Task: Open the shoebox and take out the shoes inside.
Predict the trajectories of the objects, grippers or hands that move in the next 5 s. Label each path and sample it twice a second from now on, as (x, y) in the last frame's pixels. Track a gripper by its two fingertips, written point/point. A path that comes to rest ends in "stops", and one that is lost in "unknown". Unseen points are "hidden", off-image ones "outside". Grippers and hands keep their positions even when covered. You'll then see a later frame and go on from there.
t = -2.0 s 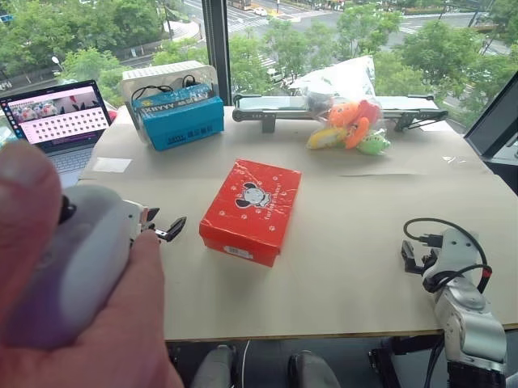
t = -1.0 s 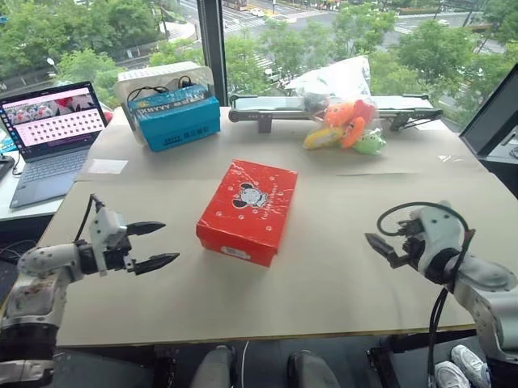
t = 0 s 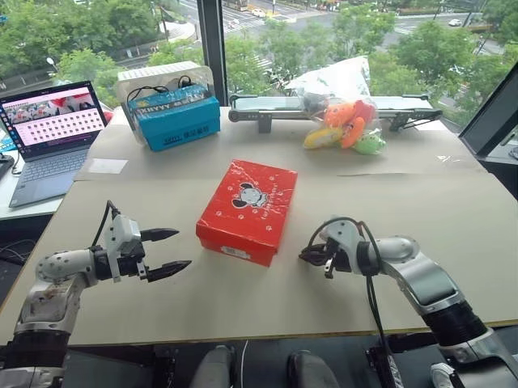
red shoebox with hinged lid: (248, 212) (248, 212) (248, 210) (248, 207) (222, 188) (212, 211) (217, 210) stops
left gripper: (180, 231)/(192, 261) (180, 233)/(193, 262) (179, 234)/(193, 264) (179, 235)/(193, 264) (181, 235)/(195, 264) (148, 253)/(164, 283) (159, 232)/(175, 264) (127, 217)/(147, 247) (146, 214)/(165, 244) (151, 214)/(169, 244) (158, 213)/(175, 244)
right gripper: (299, 256)/(302, 251) (289, 236)/(290, 234) (285, 222)/(285, 219) (282, 207)/(282, 204) (185, 143)/(187, 140) (163, 161)/(164, 158) (249, 202)/(251, 200) (277, 188)/(279, 186) (263, 192)/(266, 188) (252, 203)/(251, 185) (244, 214)/(235, 183)

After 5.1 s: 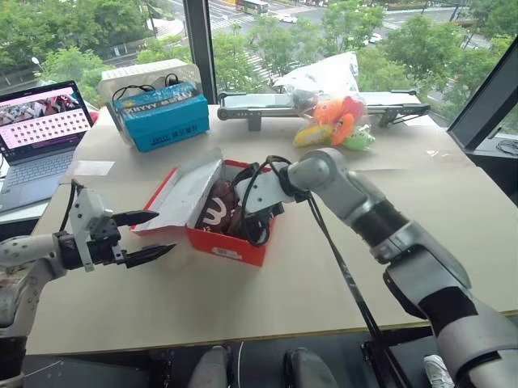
brown shoe with white logo: (253, 213) (253, 213) (253, 212) (253, 211) (249, 211) (241, 204) (257, 166) (358, 128) (384, 178) (365, 185) (359, 192)
brown shoe with white logo: (219, 210) (217, 210) (216, 210) (215, 210) (213, 210) (208, 210) (210, 210) (217, 209) (206, 210) stops
left gripper: (159, 213)/(176, 244) (163, 214)/(180, 244) (166, 214)/(183, 243) (167, 215)/(184, 243) (167, 217)/(183, 245) (166, 215)/(183, 243) (169, 211)/(186, 239) (174, 210)/(191, 237) (180, 205)/(196, 233) stops
right gripper: (243, 217)/(231, 183) (252, 215)/(230, 177) (259, 210)/(231, 169) (263, 209)/(232, 170) (255, 221)/(235, 199) (246, 209)/(233, 196) (261, 174)/(251, 162) (348, 139)/(348, 127) (373, 185)/(377, 176) (339, 179)/(351, 171) (316, 170)/(338, 162)

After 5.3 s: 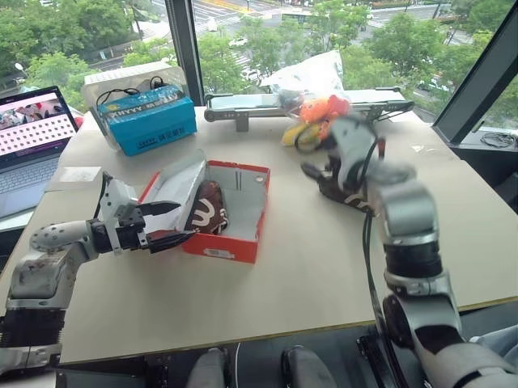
red shoebox with hinged lid: (207, 209) (207, 209) (207, 209) (207, 209) (202, 210) (202, 210) (202, 204) (207, 204) (204, 204) (211, 203) (215, 202)
brown shoe with white logo: (356, 196) (356, 196) (356, 196) (356, 196) (356, 196) (356, 196) (356, 196) (361, 196) (357, 196) (364, 195) (372, 195)
brown shoe with white logo: (206, 210) (206, 210) (206, 210) (206, 210) (201, 212) (200, 211) (206, 187) (274, 141) (348, 191) (354, 210) (368, 212)
left gripper: (181, 205)/(197, 232) (181, 205)/(197, 232) (180, 206)/(196, 234) (157, 207)/(176, 236) (155, 208)/(174, 236) (154, 207)/(172, 236) (152, 206)/(170, 236) (157, 205)/(175, 236) (163, 206)/(180, 237) stops
right gripper: (302, 165)/(330, 158) (240, 168)/(253, 156) (197, 204)/(201, 200) (204, 216)/(208, 211) (198, 220)/(202, 212) (203, 217)/(205, 213) (210, 189)/(212, 185) (277, 148)/(280, 143) (355, 200)/(357, 194) (354, 217)/(356, 210) (369, 224)/(371, 214)

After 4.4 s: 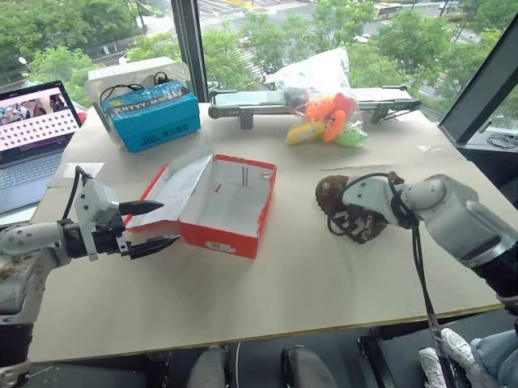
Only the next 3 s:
red shoebox with hinged lid: (210, 204) (215, 202) (215, 202) (215, 202) (215, 198) (190, 177) (200, 187)
brown shoe with white logo: (362, 196) (372, 195) (372, 195) (372, 195) (372, 195) (367, 195) (367, 195)
brown shoe with white logo: (350, 210) (369, 212) (364, 212) (363, 212) (363, 212) (356, 213) (356, 213)
left gripper: (164, 205)/(180, 236) (166, 204)/(182, 235) (167, 203)/(183, 236) (167, 201)/(185, 233) (143, 187)/(175, 199) (132, 222)/(138, 214) (126, 229)/(132, 221)
right gripper: (350, 215)/(352, 209) (370, 224)/(372, 215) (364, 226)/(367, 210) (342, 211)/(347, 188) (342, 214)/(360, 202) (343, 218)/(364, 212) (347, 224)/(368, 218)

